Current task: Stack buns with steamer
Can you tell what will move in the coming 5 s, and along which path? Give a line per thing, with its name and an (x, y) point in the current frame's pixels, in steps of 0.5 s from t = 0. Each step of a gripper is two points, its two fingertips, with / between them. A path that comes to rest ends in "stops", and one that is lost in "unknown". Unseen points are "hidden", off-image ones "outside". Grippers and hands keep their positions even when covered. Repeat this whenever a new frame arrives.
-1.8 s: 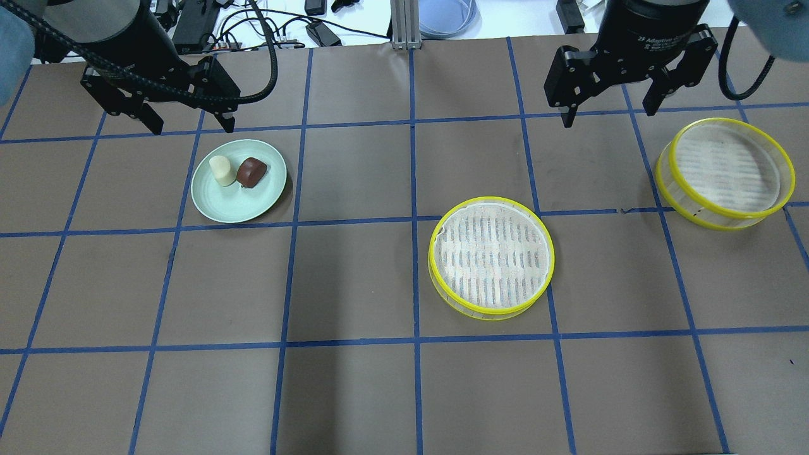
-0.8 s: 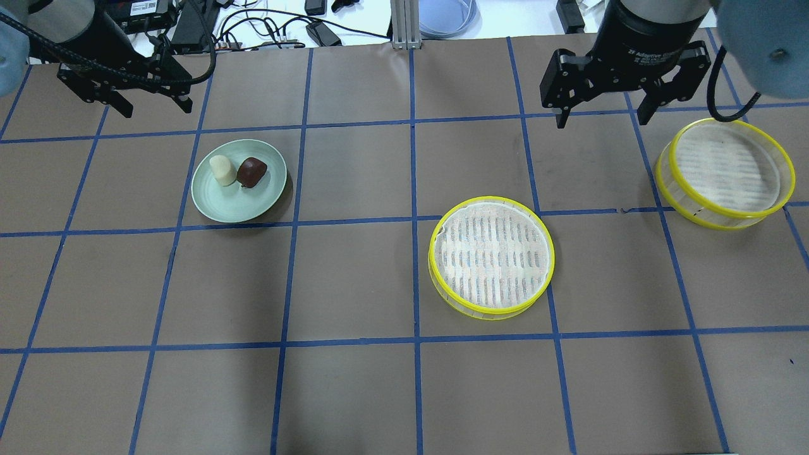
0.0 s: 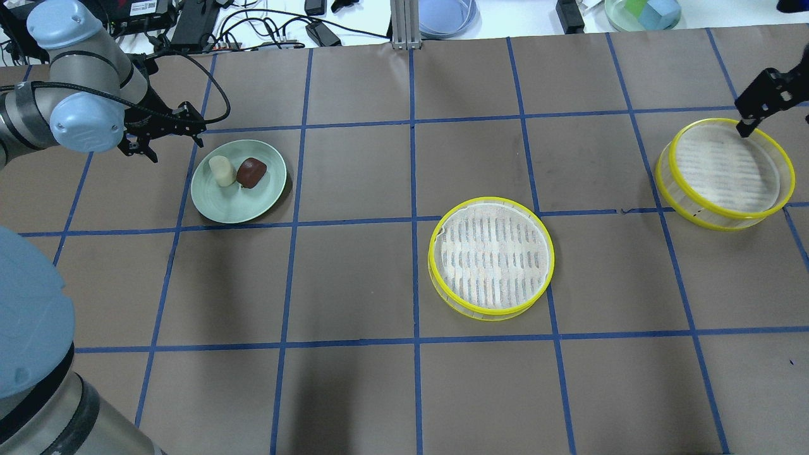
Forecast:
white bun: (221, 169) (221, 169) (221, 169) (221, 169) (221, 169) (221, 168) (226, 155) (306, 152) (400, 181) hidden (493, 233)
yellow-rimmed steamer tray: (724, 173) (724, 173) (724, 173) (724, 173) (732, 200) (739, 203) (732, 196) (704, 188) (691, 187) (689, 188) (682, 189)
robot's left gripper: (158, 158)/(200, 144) (173, 163)/(213, 145) (191, 160)/(228, 141) (200, 166)/(235, 147) (209, 173)/(237, 158) (220, 167)/(232, 162) (225, 152)/(229, 151) (291, 140)/(294, 138) (402, 172)/(406, 170) (467, 211)/(470, 209) (472, 239)/(486, 232)
robot's right gripper: (739, 132)/(804, 125) (783, 160)/outside (780, 181)/outside (775, 188)/(801, 181) (785, 186)/(789, 185) (796, 181)/(800, 179) (793, 171)/(797, 170) (768, 162)/(773, 161) (757, 162)/(761, 161) stops

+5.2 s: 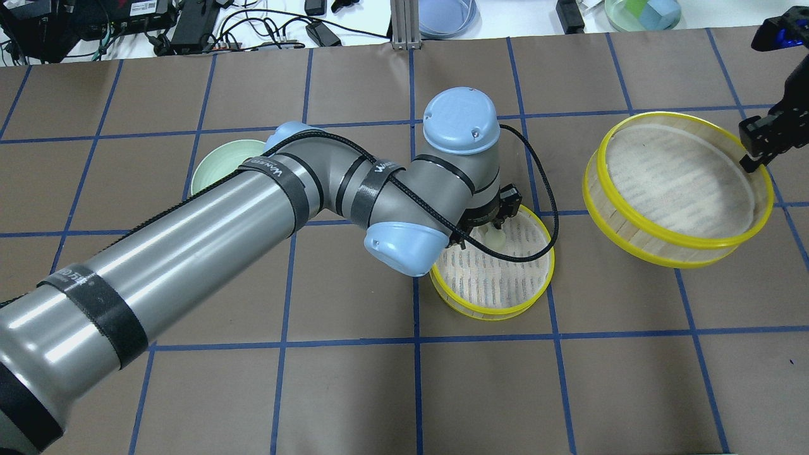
white bun: (493, 233) (495, 228) (504, 217) (506, 220) (506, 220) hidden hidden hidden hidden hidden hidden
brown bun: hidden hidden hidden (252, 172) (252, 172) (252, 172) (252, 172) (253, 172) (254, 171) (248, 154) (252, 150)
yellow-rimmed steamer tray: (679, 190) (655, 200) (643, 201) (612, 205) (564, 220) (528, 231) (508, 235) (499, 238) (499, 242) stops
robot's left gripper: (465, 243)/(494, 229) (450, 242)/(497, 223) (423, 214)/(472, 197) (327, 163)/(375, 150) (237, 150)/(284, 147) (233, 152)/(273, 154) (229, 161)/(266, 164) (239, 169)/(270, 172) (250, 171)/(258, 172) (246, 153)/(249, 153) (252, 146)/(256, 146)
robot's right gripper: (746, 168)/(750, 167) (721, 181)/(726, 180) (714, 181)/(719, 180) (679, 188)/(684, 187) (627, 207)/(632, 206) (593, 224)/(598, 224) (568, 228)/(573, 228) (562, 231)/(567, 231) (562, 236)/(567, 235) stops

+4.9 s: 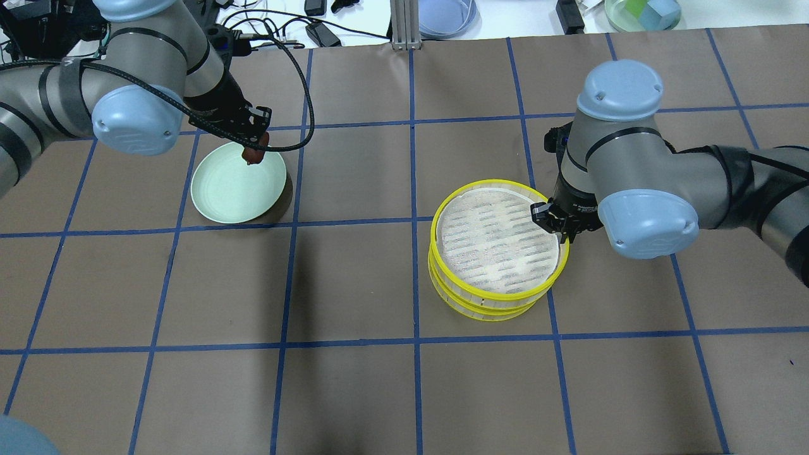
brown bun: (254, 149) (244, 154) (238, 160) (295, 178) (387, 195) (427, 216) (467, 237) (497, 253) stops
robot's left gripper: (252, 146)/(256, 146) (242, 150)/(246, 150) (236, 157)/(240, 157) (290, 173)/(294, 173) (388, 191)/(393, 190) (447, 214)/(453, 213) (438, 222)/(477, 214) (397, 197)/(452, 189) (287, 147)/(346, 144) (208, 128)/(273, 124) (205, 147)/(270, 141)
robot's right gripper: (562, 239)/(566, 239) (562, 241)/(567, 241) (558, 245)/(572, 245) (544, 216)/(589, 214) (553, 137)/(620, 136) (576, 92)/(655, 91) (577, 104)/(656, 103) (575, 109)/(653, 108) stops

